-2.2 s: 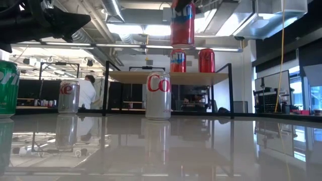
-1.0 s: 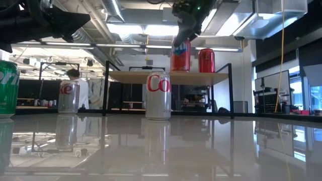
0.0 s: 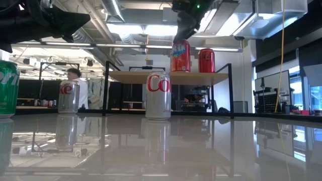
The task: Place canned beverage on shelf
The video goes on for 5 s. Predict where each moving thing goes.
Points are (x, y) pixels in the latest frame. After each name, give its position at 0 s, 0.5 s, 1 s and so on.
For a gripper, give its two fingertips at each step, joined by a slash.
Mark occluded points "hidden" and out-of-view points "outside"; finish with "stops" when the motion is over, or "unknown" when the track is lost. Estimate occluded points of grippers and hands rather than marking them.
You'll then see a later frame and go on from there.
robot's left gripper: (89, 17)/(89, 17) (89, 16)/(89, 16) (97, 24)/(92, 18) (114, 21)/(109, 14) (121, 13)/(113, 5) outside outside outside outside outside outside
robot's right gripper: (174, 43)/(179, 43) (190, 8)/(192, 18) outside/(199, 11) outside outside outside outside outside outside outside outside

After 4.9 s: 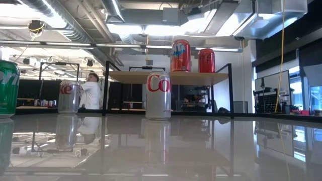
red Coca-Cola Zero can: hidden hidden hidden hidden hidden hidden hidden (95, 71) (101, 76) (111, 82) (115, 83)
robot's left gripper: outside outside outside outside outside outside (4, 25)/outside (93, 58)/(97, 37) (111, 76)/(119, 61) (117, 77)/(125, 59) (121, 74)/(130, 55)

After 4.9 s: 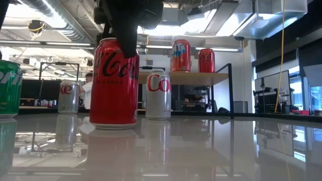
red Coca-Cola Zero can: (115, 83) (114, 83) (114, 83) (115, 83) (115, 83) (117, 84) (121, 84) (122, 85) (122, 85) (122, 85) (123, 83)
robot's left gripper: (121, 75)/(130, 56) (119, 46)/(124, 17) (76, 17)/outside (69, 79)/(44, 79) (93, 95)/(80, 98) (100, 86)/(71, 79) (87, 73)/(27, 48) (80, 75)/(12, 49) (63, 78)/outside (62, 83)/outside (64, 82)/(0, 57)
robot's right gripper: outside outside outside outside (139, 53)/(154, 66) (117, 64)/(139, 73) (128, 84)/(146, 80) (149, 73)/(168, 68) (125, 11)/(148, 24) (101, 38)/(126, 52) (100, 63)/(125, 70)

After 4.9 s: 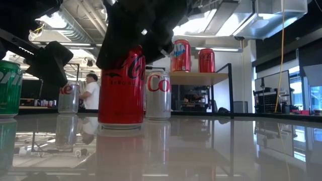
red Coca-Cola Zero can: (122, 85) (130, 74) (165, 38) (192, 23) (202, 33) (211, 43) (214, 52) (213, 57) stops
robot's left gripper: (64, 82)/(0, 57) (64, 82)/(0, 57) (64, 72)/outside (96, 68)/(62, 50) (111, 72)/(89, 61) (115, 77)/(99, 70) (126, 79)/(119, 76) (128, 81)/(123, 78) (128, 81)/(123, 78) (128, 80)/(124, 75) (130, 77)/(128, 73)
robot's right gripper: (100, 64)/(125, 71) (105, 63)/(123, 68) (151, 2)/(161, 14) (197, 3)/(204, 7) (201, 21)/(208, 23) (203, 34)/(209, 36) (206, 47)/(212, 50) (205, 50)/(212, 52) (204, 48)/(212, 50) (209, 34)/(216, 39) (204, 17)/(207, 27)

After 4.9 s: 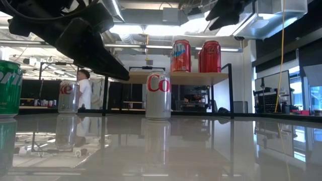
silver Diet Coke can: (158, 96) (158, 96) (158, 96) (158, 96) (158, 96) (160, 96) (162, 96) (163, 87) (156, 49) (152, 37) (154, 48)
robot's left gripper: (129, 78)/(127, 74) (140, 61)/(143, 54) (154, 52)/(161, 47) (155, 64)/(163, 62) (158, 71)/(166, 69) (161, 79)/(169, 76) (163, 86)/(170, 84) (166, 79)/(171, 76) (157, 39)/(161, 32) (154, 25)/(159, 21) (156, 43)/(159, 38)
robot's right gripper: (206, 20)/(209, 29) (198, 24)/(198, 34) (192, 48)/(192, 54) (181, 66)/(183, 67) (176, 74)/(178, 73) (176, 75)/(178, 73) (176, 74)/(178, 73) (178, 69)/(179, 68) (202, 17)/(194, 27) (205, 15)/(196, 27) (200, 21)/(197, 30)

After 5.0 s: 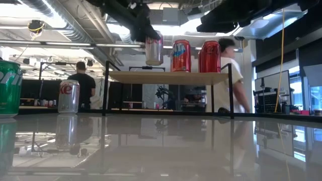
silver Diet Coke can: (154, 48) (155, 61) (158, 61) stops
robot's left gripper: (156, 43)/(159, 38) (158, 57)/(161, 54) (160, 58)/(162, 54) (160, 57)/(163, 55) (160, 57)/(163, 54) (156, 50)/(160, 48) (142, 33)/(147, 30) (110, 39)/(115, 39) (87, 57)/(94, 58) (75, 74)/(83, 76) (75, 77)/(83, 80)

